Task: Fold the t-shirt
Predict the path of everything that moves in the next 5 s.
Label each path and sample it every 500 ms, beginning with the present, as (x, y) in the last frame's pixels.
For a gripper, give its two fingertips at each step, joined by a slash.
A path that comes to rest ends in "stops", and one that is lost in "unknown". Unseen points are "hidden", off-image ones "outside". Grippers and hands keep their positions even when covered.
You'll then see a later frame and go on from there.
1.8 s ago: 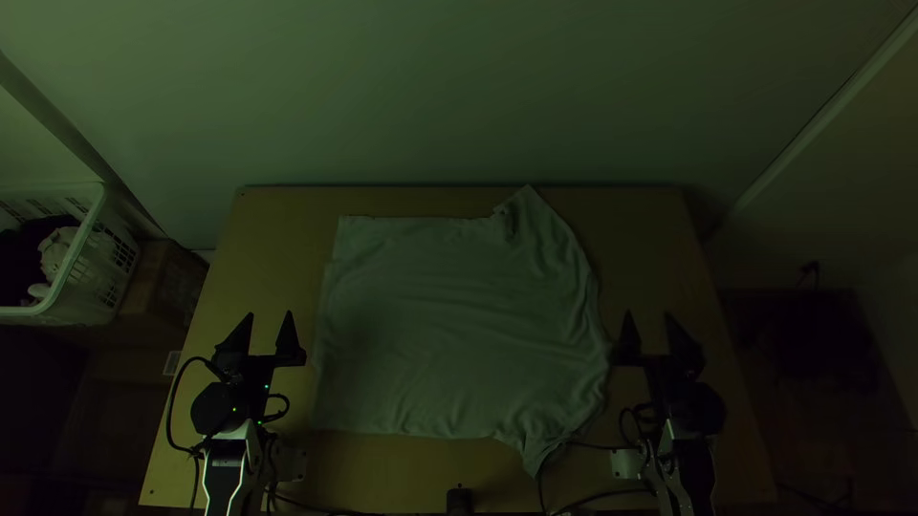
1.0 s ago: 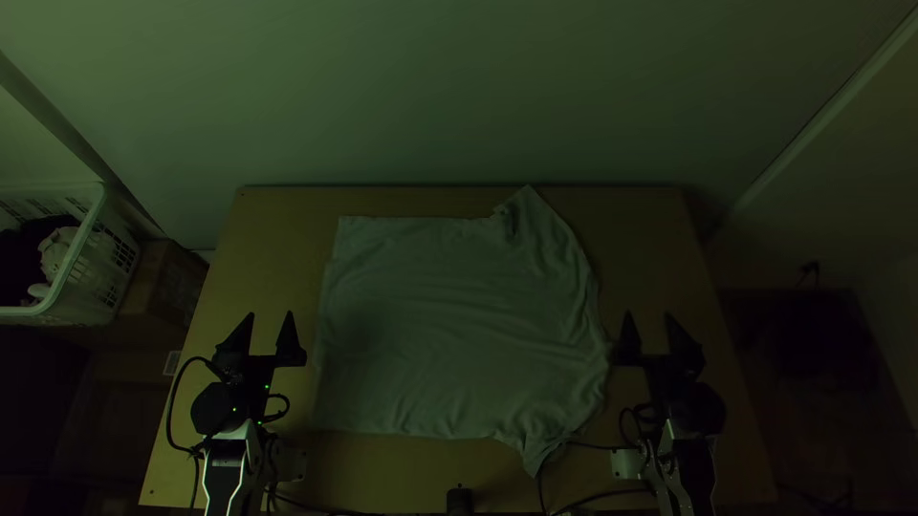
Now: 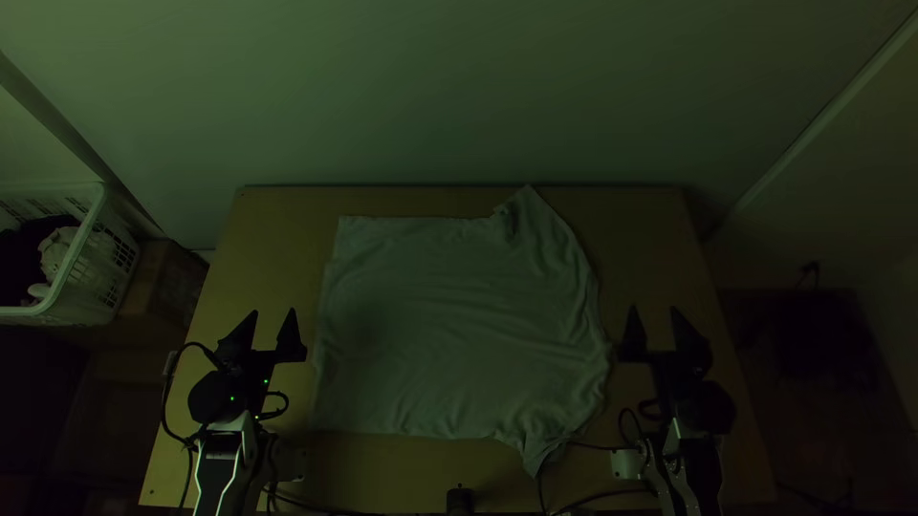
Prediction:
robot's left gripper: (256, 311)/(298, 308) (257, 250)/(299, 247) (288, 222)/(326, 217) (307, 210)/(340, 202) (314, 210)/(346, 203) (315, 211)/(347, 203) (323, 217)/(354, 210) (327, 217)/(359, 211) (327, 221)/(359, 216) (320, 214)/(352, 208) (310, 216)/(343, 208)
robot's right gripper: (629, 304)/(672, 306) (633, 228)/(678, 230) (598, 197)/(637, 200) (580, 193)/(615, 198) (565, 215)/(598, 222) (546, 235)/(577, 240) (548, 236)/(579, 241) (549, 237)/(580, 241) (549, 237)/(580, 241) (557, 234)/(589, 239) (562, 220)/(595, 226)

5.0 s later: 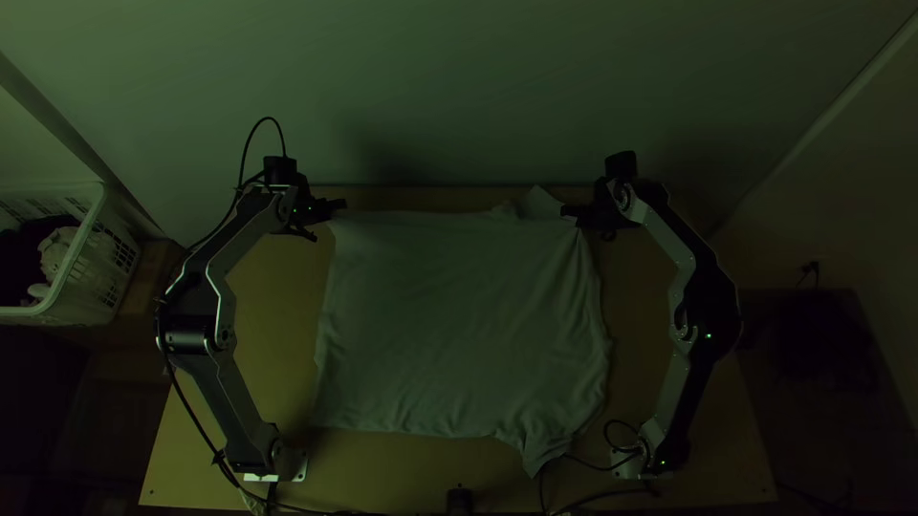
light grey t-shirt: (465, 325) (465, 333) (465, 341) (465, 347) stops
robot's left gripper: (310, 216)/(343, 208) (304, 232)/(338, 224) (302, 249)/(337, 242) (304, 273)/(339, 266) (302, 282)/(337, 275) (305, 287)/(339, 281) (296, 278)/(332, 273) (282, 290)/(321, 285) (284, 329)/(325, 331) (284, 364)/(324, 367) (285, 382)/(325, 388)
robot's right gripper: (562, 220)/(595, 226) (564, 227)/(598, 231) (566, 254)/(602, 257) (568, 281)/(604, 282) (567, 303)/(603, 303) (568, 308)/(603, 307) (576, 313)/(613, 313) (590, 321)/(630, 321) (598, 368)/(642, 367) (589, 409)/(631, 412) (576, 406)/(616, 412)

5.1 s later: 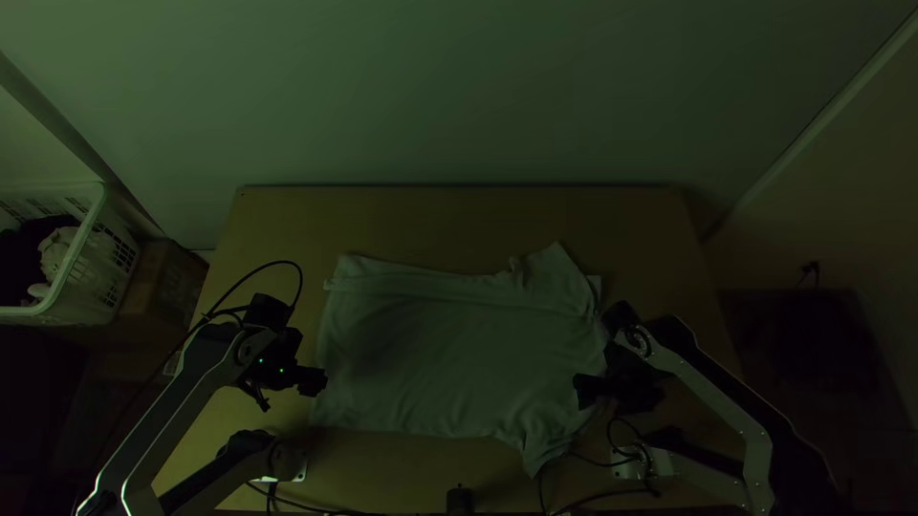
light grey t-shirt: (465, 353) (465, 353) (465, 353) (465, 353) (466, 351) (468, 344) (471, 329) (472, 315) (471, 309) (471, 302) (470, 300)
robot's left gripper: (285, 384)/(324, 391) (286, 398)/(324, 412) (288, 413)/(324, 430) (291, 417)/(326, 434) (298, 412)/(332, 427) (296, 393)/(332, 407) (302, 347)/(337, 359) (305, 302)/(340, 314) (313, 269)/(346, 280) (322, 257)/(353, 267) (316, 258)/(345, 261)
robot's right gripper: (575, 407)/(615, 412) (574, 405)/(614, 410) (575, 403)/(614, 406) (575, 401)/(615, 405) (580, 401)/(620, 404) (583, 389)/(623, 392) (586, 359)/(627, 363) (581, 329)/(621, 334) (582, 291)/(620, 298) (574, 287)/(610, 294) (579, 273)/(616, 280)

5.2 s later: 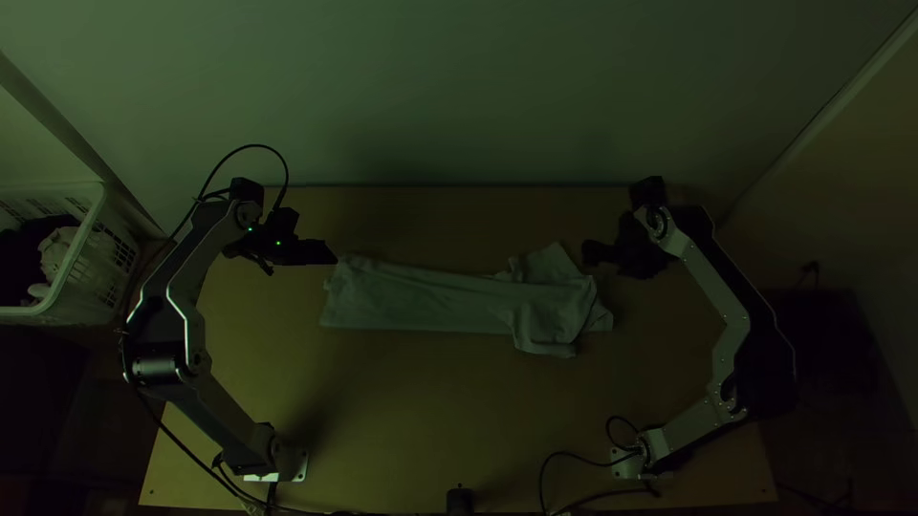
light grey t-shirt: (470, 300) (470, 300) (470, 300) (472, 300) (468, 299) (432, 298) (393, 295) (388, 292) (408, 288) (431, 290) (444, 294)
robot's left gripper: (311, 262)/(339, 263) (312, 283)/(336, 280) (320, 289)/(342, 285) (347, 289)/(370, 288) (356, 290)/(381, 287) (305, 290)/(331, 283) (258, 287)/(285, 278) (271, 263)/(302, 261) (321, 251)/(354, 254) (383, 254)/(417, 262) (433, 269)/(467, 278)
robot's right gripper: (581, 264)/(618, 271) (575, 238)/(610, 249) (580, 229)/(616, 242) (584, 224)/(620, 237) (585, 235)/(621, 248) (584, 244)/(620, 257) (583, 241)/(618, 254) (580, 249)/(615, 262) (579, 254)/(613, 267) (581, 253)/(615, 267) (585, 260)/(619, 275)

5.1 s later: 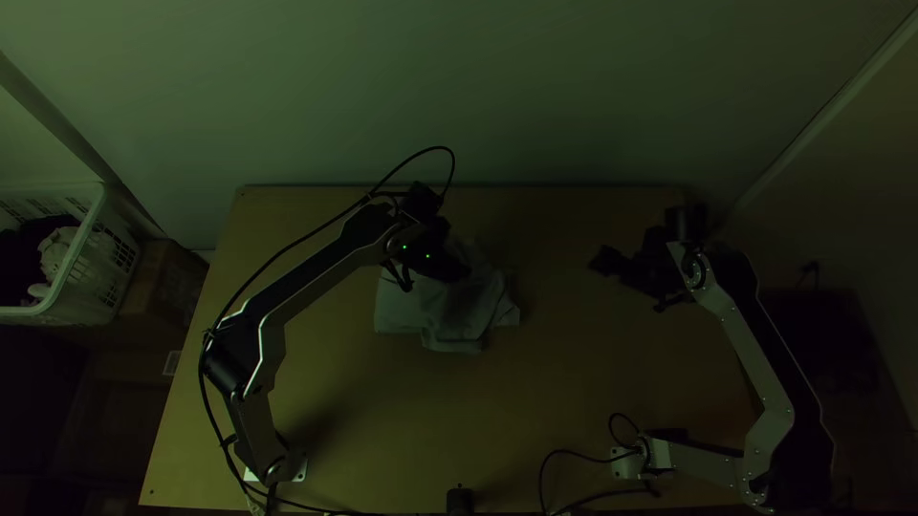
robot's left gripper: (440, 273)/(474, 284) (468, 279)/(501, 294) (464, 252)/(498, 265) (376, 205)/(413, 211) (290, 196)/(332, 199) (223, 230)/(274, 234) (175, 273)/(237, 277) (179, 293)/(237, 290) (203, 296)/(256, 292) (219, 305)/(268, 300) (229, 317)/(274, 311)
robot's right gripper: (585, 262)/(619, 278) (585, 274)/(619, 289) (584, 269)/(618, 283) (587, 253)/(625, 262) (611, 228)/(656, 232) (655, 246)/(709, 246) (690, 295)/(746, 298) (682, 315)/(737, 317) (652, 306)/(700, 308) (633, 305)/(678, 306) (627, 310)/(671, 311)

